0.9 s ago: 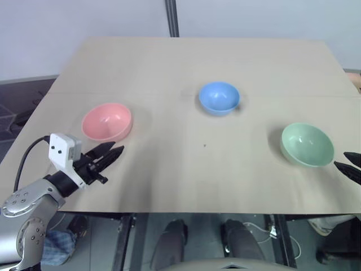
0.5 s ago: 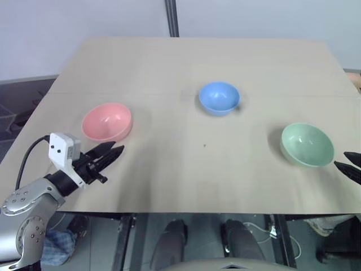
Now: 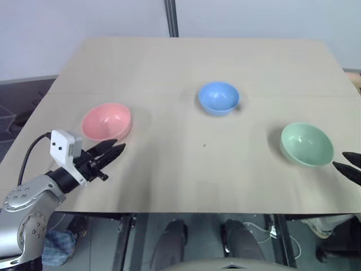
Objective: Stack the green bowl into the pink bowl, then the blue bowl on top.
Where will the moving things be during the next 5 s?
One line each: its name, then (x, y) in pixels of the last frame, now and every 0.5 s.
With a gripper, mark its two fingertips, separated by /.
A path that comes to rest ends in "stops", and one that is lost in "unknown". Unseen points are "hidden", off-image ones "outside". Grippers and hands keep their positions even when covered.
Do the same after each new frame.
pink bowl: (107, 122) (107, 122) (107, 122) (107, 122) (107, 120) (131, 119) (176, 130) (203, 138) stops
left gripper: (117, 139)/(126, 144) (118, 134)/(127, 138) (120, 128)/(128, 135) (118, 133)/(126, 140) (121, 134)/(126, 137) (141, 132)/(144, 136) (173, 145)/(171, 150) (195, 145)/(184, 159) (170, 120)/(164, 142) (139, 125)/(139, 148) (144, 123)/(143, 148)
right gripper: (342, 153)/(332, 162) (295, 129)/(288, 144) (293, 134)/(287, 148) (294, 134)/(288, 149) (297, 133)/(290, 147) (298, 132)/(291, 146) (297, 131)/(289, 145) (295, 130)/(288, 144) (295, 135)/(288, 148) (293, 146)/(286, 157) (295, 153)/(291, 158)

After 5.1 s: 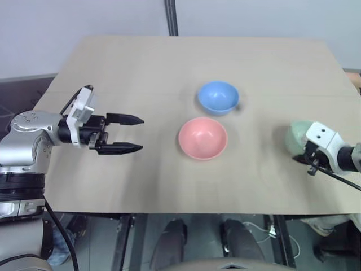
green bowl: (308, 142) (252, 112) (207, 123) (208, 134) (209, 145) (199, 136) (199, 133) stops
blue bowl: (219, 98) (214, 97) (214, 97) (214, 97) (214, 97) (209, 95) (207, 91) (208, 86) (202, 97) (201, 114) (200, 128)
left gripper: (144, 122)/(143, 147) (147, 120)/(146, 146) (148, 122)/(146, 146) (146, 123)/(145, 147) (144, 123)/(143, 148) (143, 124)/(142, 148) (142, 125)/(140, 150) (142, 125)/(140, 150) (143, 126)/(142, 150) (146, 127)/(144, 151) (148, 128)/(146, 152)
right gripper: (296, 155)/(292, 158) (247, 135)/(244, 138) (207, 148)/(204, 151) (210, 119)/(208, 127) (213, 89)/(212, 104) (209, 100)/(208, 107) (206, 104)/(205, 107) (205, 103)/(204, 106) (200, 108)/(199, 115) (197, 117)/(198, 127) (196, 120)/(197, 133)

